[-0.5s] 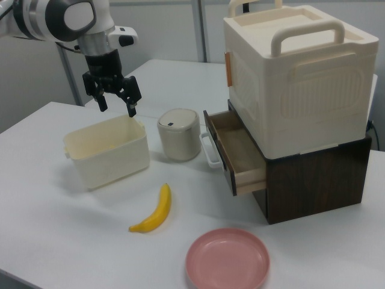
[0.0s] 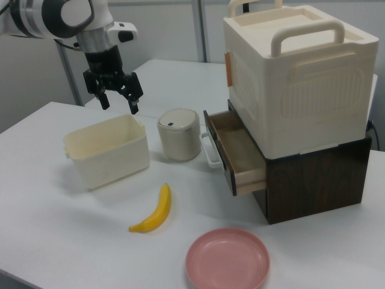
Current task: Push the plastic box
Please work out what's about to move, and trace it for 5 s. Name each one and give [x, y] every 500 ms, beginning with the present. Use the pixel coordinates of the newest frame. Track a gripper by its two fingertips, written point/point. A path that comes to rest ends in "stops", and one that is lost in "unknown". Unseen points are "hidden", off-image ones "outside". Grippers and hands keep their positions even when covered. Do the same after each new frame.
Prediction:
gripper: [135, 113]/[108, 109] [136, 112]/[109, 108] [138, 111]/[112, 108] [138, 111]/[111, 108] [135, 112]/[105, 112] [136, 128]/[103, 134] [144, 141]/[115, 150] [136, 140]/[107, 149] [129, 143]/[100, 152] [125, 148]/[97, 157] [125, 150]/[97, 159]

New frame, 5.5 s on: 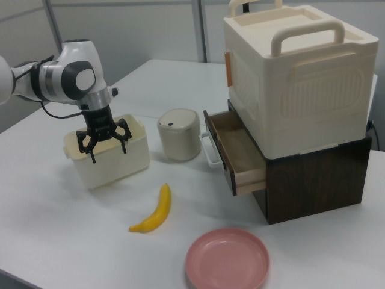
cream plastic box: [108, 152] [108, 152] [107, 151] [107, 150] [106, 149] [105, 146] [103, 144] stops
gripper: [124, 153]/[96, 162] [124, 152]/[96, 161] [121, 152]/[94, 161] [123, 149]/[96, 158] [122, 150]/[96, 160] [129, 147]/[104, 158] [125, 138]/[101, 150] [124, 134]/[100, 146] [140, 144]/[114, 156] [143, 145]/[116, 158] [143, 146]/[116, 158]

